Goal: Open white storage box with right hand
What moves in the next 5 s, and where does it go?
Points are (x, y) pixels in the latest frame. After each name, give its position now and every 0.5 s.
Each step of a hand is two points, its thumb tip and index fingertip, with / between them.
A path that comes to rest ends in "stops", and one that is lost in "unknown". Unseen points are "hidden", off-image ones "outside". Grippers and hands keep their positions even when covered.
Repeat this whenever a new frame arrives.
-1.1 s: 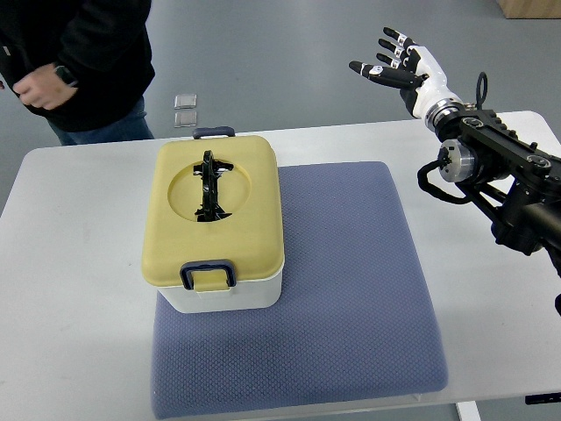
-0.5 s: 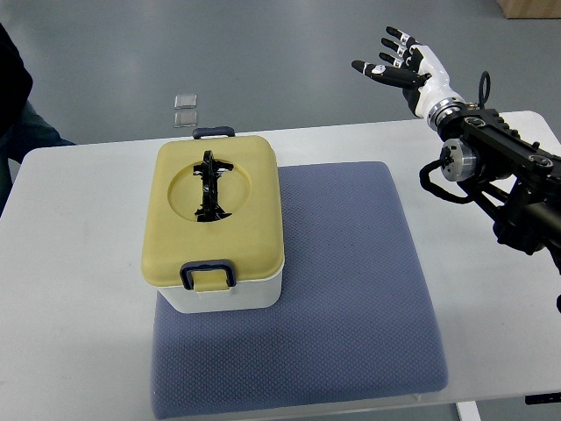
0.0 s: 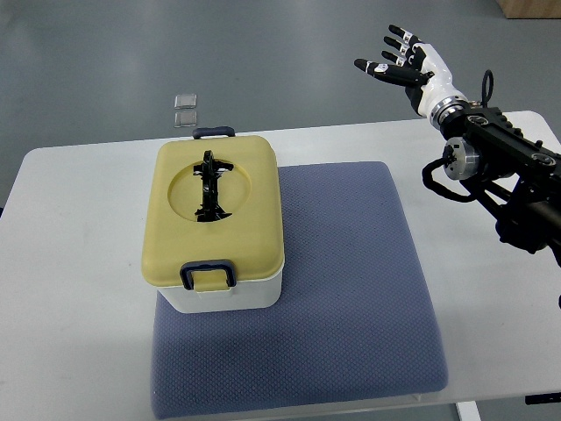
white and black robot hand: (355, 62)/(389, 27) (358, 61)/(393, 25) (327, 74)/(344, 20) (297, 86)/(296, 15) (254, 121)/(210, 40) (250, 159)/(176, 107) (247, 175)/(172, 152) (238, 178)/(174, 177) (230, 179)/(184, 182) (223, 180)/(193, 187) (221, 180)/(197, 188)

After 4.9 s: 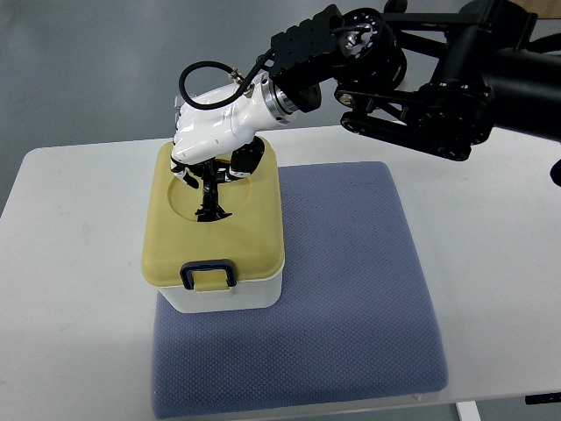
yellow lid with black handle: (214, 209) (214, 209) (215, 206) (224, 178) (295, 136) (339, 133) (358, 169) (348, 205) (328, 233) (323, 248) (323, 251)
white storage box: (216, 231) (216, 231) (216, 228) (216, 228) (216, 228) (216, 228) (216, 228) (204, 231) (195, 233) stops
white and black robot hand: (222, 179)/(196, 187) (218, 183)/(200, 191) (218, 179)/(199, 188) (226, 144)/(202, 152) (306, 100)/(281, 103) (356, 98)/(332, 98) (377, 139)/(353, 137) (364, 175)/(340, 174) (345, 196)/(298, 185) (327, 178)/(265, 144) (302, 103)/(264, 25)

